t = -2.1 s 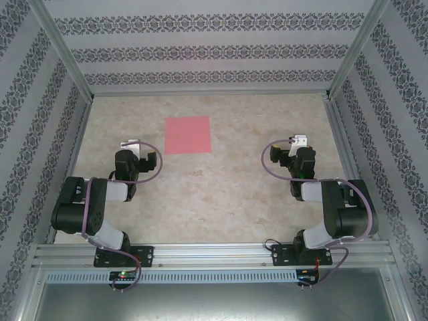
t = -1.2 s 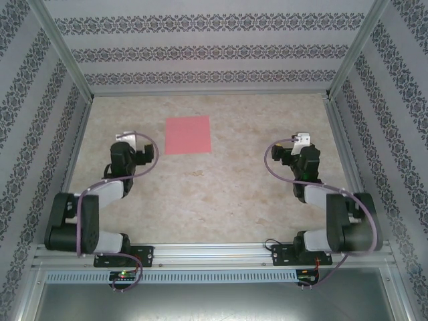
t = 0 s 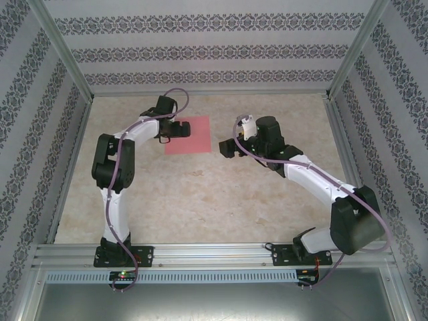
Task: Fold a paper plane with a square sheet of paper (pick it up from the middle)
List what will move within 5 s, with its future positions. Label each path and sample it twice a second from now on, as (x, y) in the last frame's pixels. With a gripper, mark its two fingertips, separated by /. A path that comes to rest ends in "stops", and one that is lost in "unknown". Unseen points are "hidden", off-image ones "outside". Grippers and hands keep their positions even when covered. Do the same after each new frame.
pink square paper sheet: (188, 135) (189, 135) (194, 140) (205, 150) (219, 161) stops
robot's left gripper: (168, 132)/(188, 131) (176, 136)/(196, 136) (179, 140)/(200, 141) (192, 154)/(213, 157) (206, 166)/(227, 169) (200, 165)/(223, 168) (177, 167)/(199, 167) (173, 169)/(192, 167) (172, 171)/(191, 168) stops
robot's right gripper: (220, 142)/(238, 134) (221, 142)/(240, 135) (230, 141)/(250, 136) (247, 144)/(268, 141) (248, 158)/(268, 155) (241, 167)/(261, 165) (222, 163)/(244, 161) (209, 160)/(231, 159) (208, 162)/(229, 161) (209, 164)/(228, 164) (212, 163)/(225, 163)

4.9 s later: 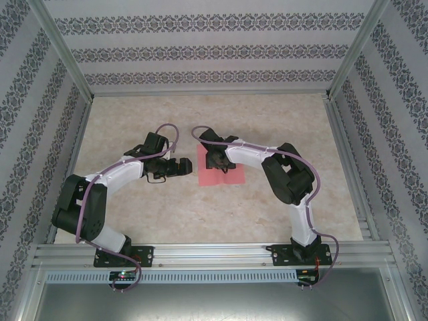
pink square paper sheet: (221, 164) (216, 160) (210, 157) (208, 164) (207, 168) (209, 168) (210, 169) stops
robot's left gripper: (173, 173)/(192, 170) (173, 173)/(192, 170) (168, 157)/(187, 154) (175, 162)/(192, 157) (190, 168)/(200, 164) (202, 170)/(206, 168) (204, 172)/(208, 171) (206, 171)/(210, 169) stops
robot's right gripper: (211, 163)/(226, 163) (213, 159)/(217, 159) (200, 146)/(203, 146) (206, 162)/(209, 163) (210, 166)/(213, 167) (210, 166)/(215, 169) (212, 167)/(218, 170) (217, 163)/(225, 164) stops

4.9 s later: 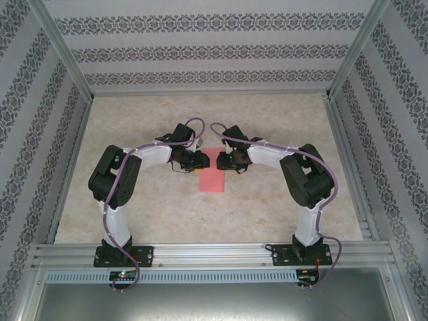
robot's right gripper: (218, 166)/(225, 165) (218, 165)/(225, 165) (217, 165)/(225, 165) (217, 165)/(225, 165) (217, 165)/(225, 165) (217, 165)/(225, 165) (217, 165)/(225, 165) (217, 166)/(225, 165) (216, 165)/(225, 165) (217, 165)/(224, 166) (212, 165)/(215, 167)

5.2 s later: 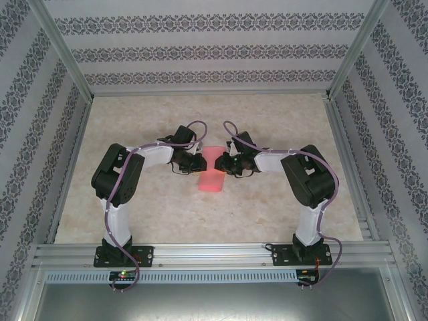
robot's right gripper: (214, 166)/(217, 168) (214, 168)/(217, 169) (214, 174)/(216, 175) (212, 175)/(214, 176) (212, 181)/(215, 181) (216, 187)/(218, 188) (210, 187)/(213, 188) (220, 190)/(222, 191) (212, 164)/(214, 164) (219, 166)/(220, 166) (216, 154)/(217, 155)

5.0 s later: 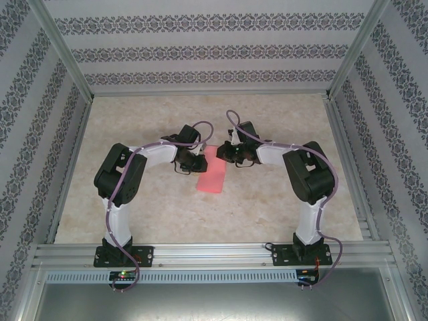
robot's right gripper: (216, 154)/(217, 155) (220, 156)/(221, 156) (230, 151)/(231, 152) (223, 153)/(223, 153) (231, 146)/(232, 147) (223, 148)/(224, 148) (216, 172)/(217, 172) (215, 182)/(216, 182) (222, 179)/(224, 180) (222, 164)/(227, 167) (223, 162)/(228, 165)

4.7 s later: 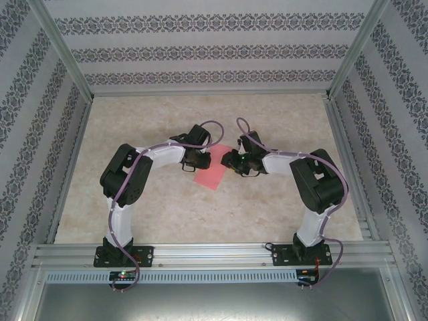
pink square paper sheet: (213, 167) (213, 167) (213, 167) (213, 165) (213, 163) (218, 149) (218, 141) (218, 136) (216, 137) (208, 153) (208, 165)
robot's left gripper: (205, 167)/(209, 168) (205, 167)/(209, 168) (205, 167)/(209, 168) (205, 167)/(209, 168) (207, 167)/(212, 168) (196, 162)/(209, 162) (198, 164)/(209, 160) (203, 158)/(210, 154) (202, 155)/(205, 154) (197, 169)/(197, 168) (196, 180)/(197, 179)
robot's right gripper: (221, 162)/(226, 165) (223, 161)/(229, 165) (221, 159)/(226, 162) (215, 158)/(220, 161) (216, 159)/(217, 160) (219, 143)/(220, 143) (221, 133)/(221, 133) (221, 131)/(221, 131) (219, 131)/(219, 131) (211, 145)/(211, 145) (212, 157)/(214, 158)

